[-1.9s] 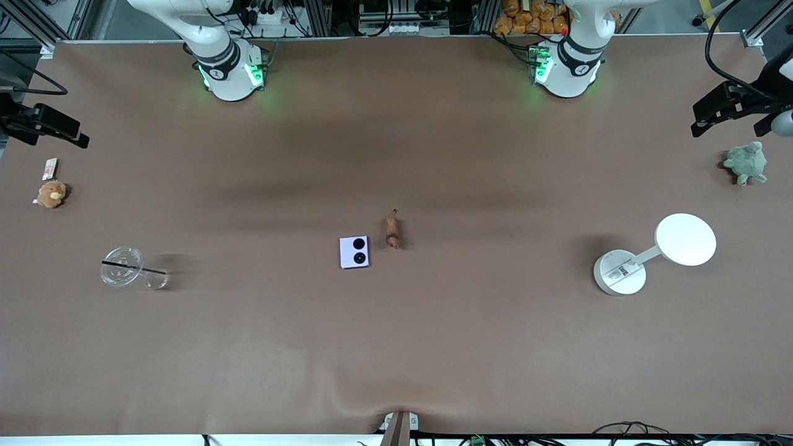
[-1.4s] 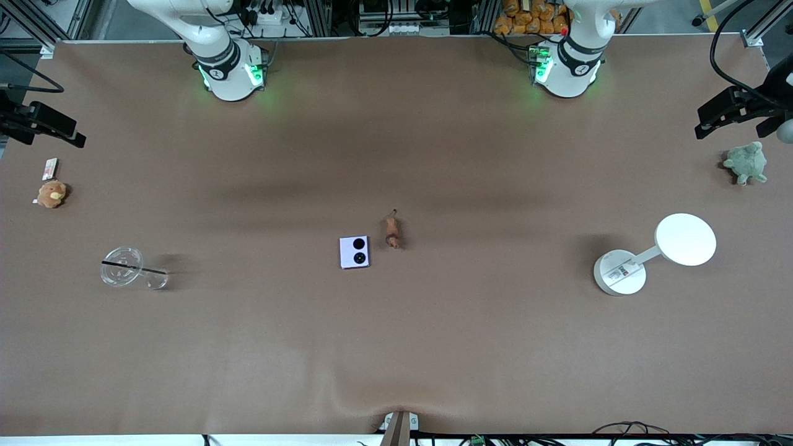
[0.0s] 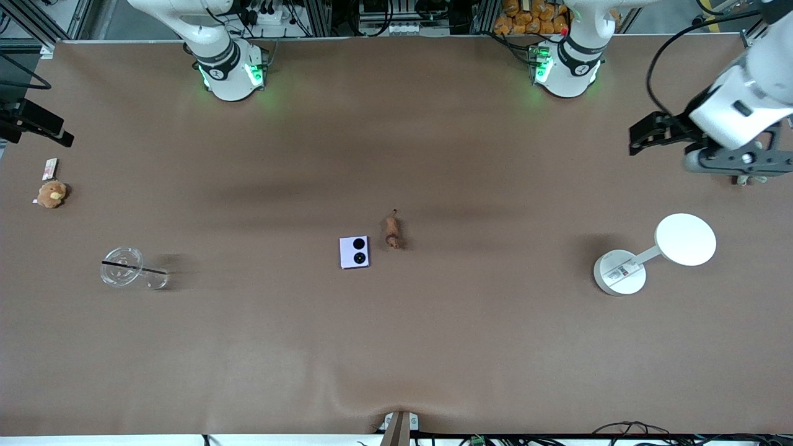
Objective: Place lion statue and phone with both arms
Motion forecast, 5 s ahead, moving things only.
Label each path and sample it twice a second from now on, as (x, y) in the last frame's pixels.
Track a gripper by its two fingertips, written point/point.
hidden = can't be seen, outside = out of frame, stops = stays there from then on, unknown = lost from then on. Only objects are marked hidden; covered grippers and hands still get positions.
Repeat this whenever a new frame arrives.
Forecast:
robot's left gripper: (632, 153)/(683, 156) (553, 181)/(599, 181) (475, 204)/(516, 200) (430, 216)/(468, 210) (393, 229)/(428, 224) (381, 236)/(413, 233) (389, 241)/(402, 240) (413, 263)/(426, 262) (487, 277)/(502, 278) (544, 273)/(558, 275) (571, 276)/(585, 279)
robot's right gripper: (21, 139)/(70, 142) (17, 138)/(65, 142) (15, 138)/(64, 142) (15, 138)/(64, 142) (15, 138)/(64, 142) (15, 138)/(65, 142) (15, 138)/(65, 142) (16, 138)/(65, 142) (15, 138)/(65, 142) (16, 139)/(66, 143) (83, 180)/(126, 178)

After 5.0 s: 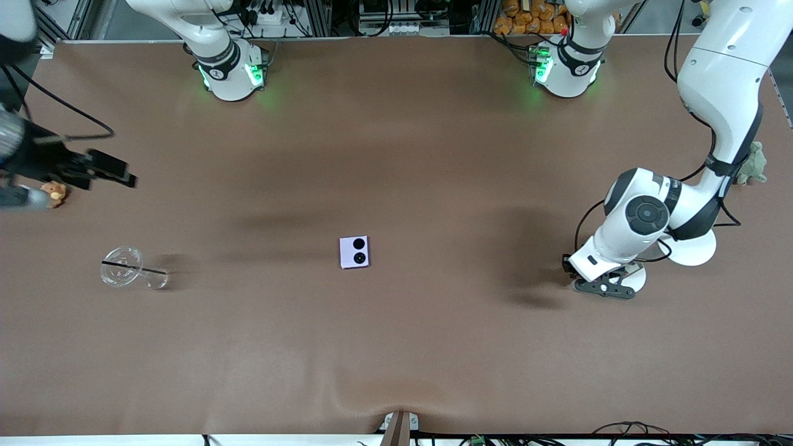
lavender folded phone: (354, 251) (354, 251) (354, 251) (354, 251) (354, 251) (353, 253) (349, 258) (314, 267) (232, 280) (185, 285) (190, 284)
robot's left gripper: (573, 276)/(587, 279) (575, 276)/(590, 278) (567, 276)/(602, 282) (563, 267)/(603, 272) (585, 253)/(632, 256) (611, 246)/(663, 247) (640, 210)/(692, 205) (657, 172)/(709, 168) (660, 153)/(711, 148) (654, 154)/(705, 149) (652, 159)/(703, 155)
robot's right gripper: (90, 184)/(132, 182) (180, 221)/(220, 213) (249, 245)/(285, 235) (313, 249)/(345, 239) (336, 248)/(368, 242) (337, 249)/(369, 247) (340, 252)/(367, 251) (307, 267)/(335, 270) (209, 281)/(238, 284) (174, 279)/(202, 281) (175, 277)/(206, 279)

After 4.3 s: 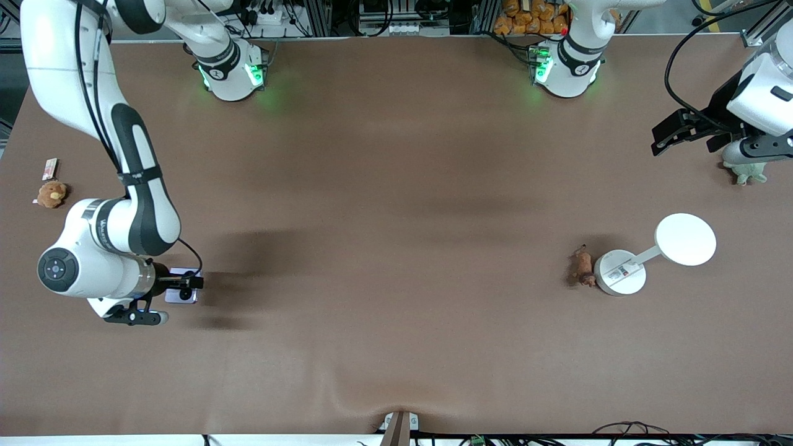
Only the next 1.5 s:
lavender folded phone: (182, 285) (188, 285) (193, 284) (198, 284)
robot's right gripper: (171, 282)/(199, 284) (177, 279)/(205, 281) (173, 279)/(205, 281) (129, 293)/(167, 295)

